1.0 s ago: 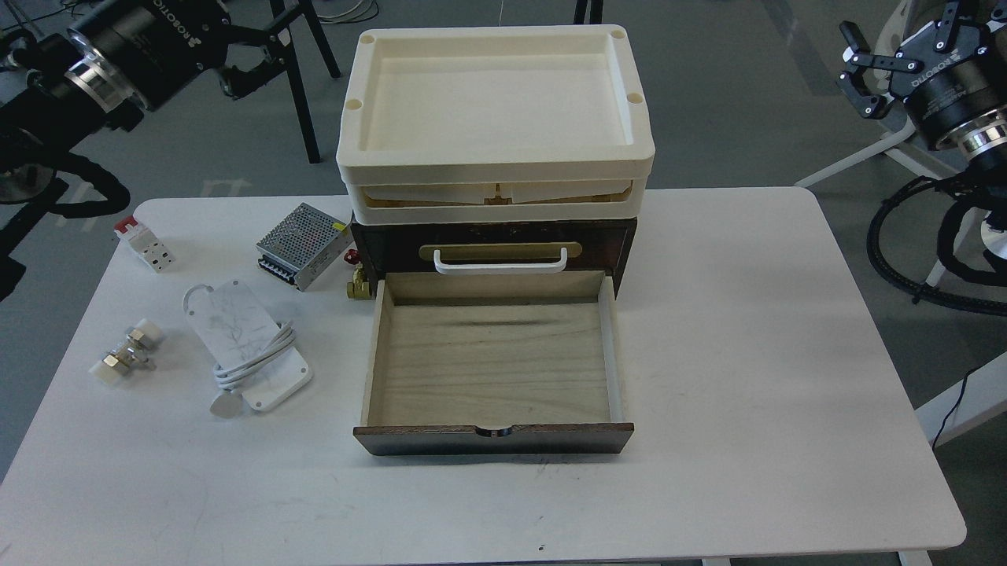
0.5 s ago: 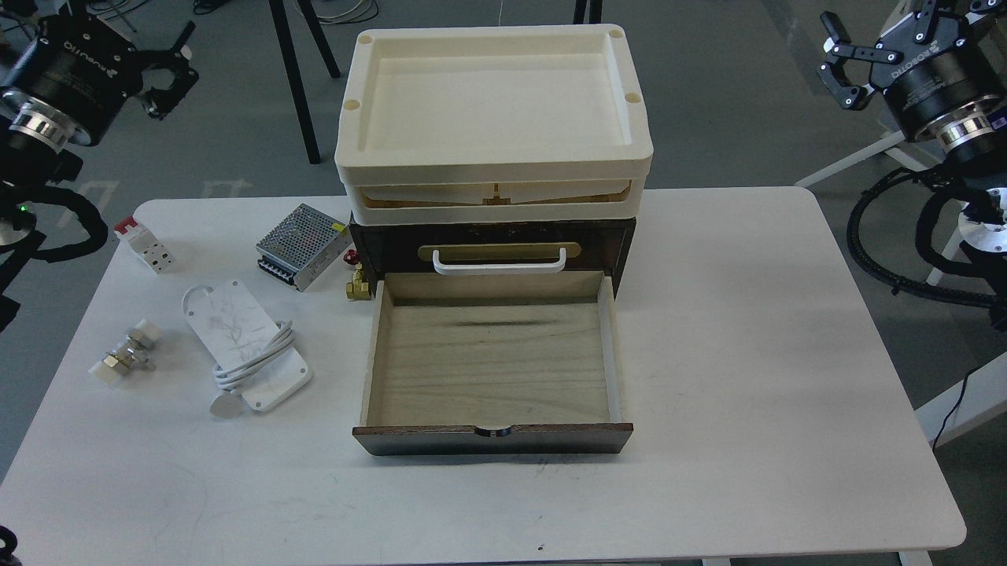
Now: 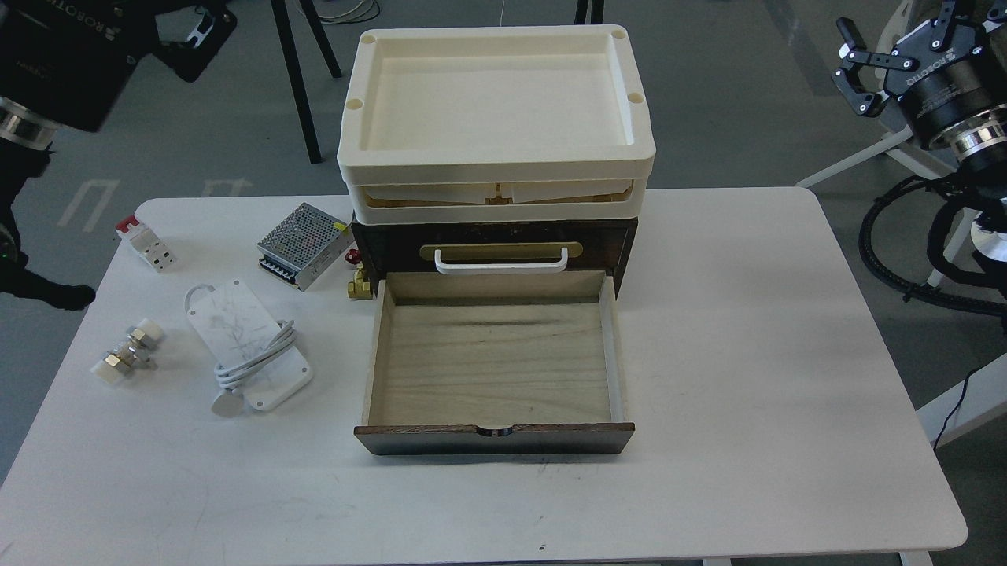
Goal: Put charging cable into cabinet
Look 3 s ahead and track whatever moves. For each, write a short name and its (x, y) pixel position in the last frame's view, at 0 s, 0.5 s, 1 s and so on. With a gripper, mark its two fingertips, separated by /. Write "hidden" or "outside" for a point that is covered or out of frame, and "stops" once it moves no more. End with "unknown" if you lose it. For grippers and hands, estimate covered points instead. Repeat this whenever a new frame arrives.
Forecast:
white power strip with coiled cable: (247, 347) (247, 347) (247, 347) (251, 342) (285, 338) (411, 345) (480, 336)
robot's left gripper: outside (318, 315)/(278, 297) (276, 367)/(235, 337) (259, 367)/(239, 354) (240, 326)/(240, 326) (360, 331)/(360, 331) (457, 334)/(456, 333)
robot's right gripper: outside/(852, 17) outside/(934, 59) outside/(936, 56) outside/(936, 62) outside/(938, 74) outside/(946, 79) outside/(950, 82)

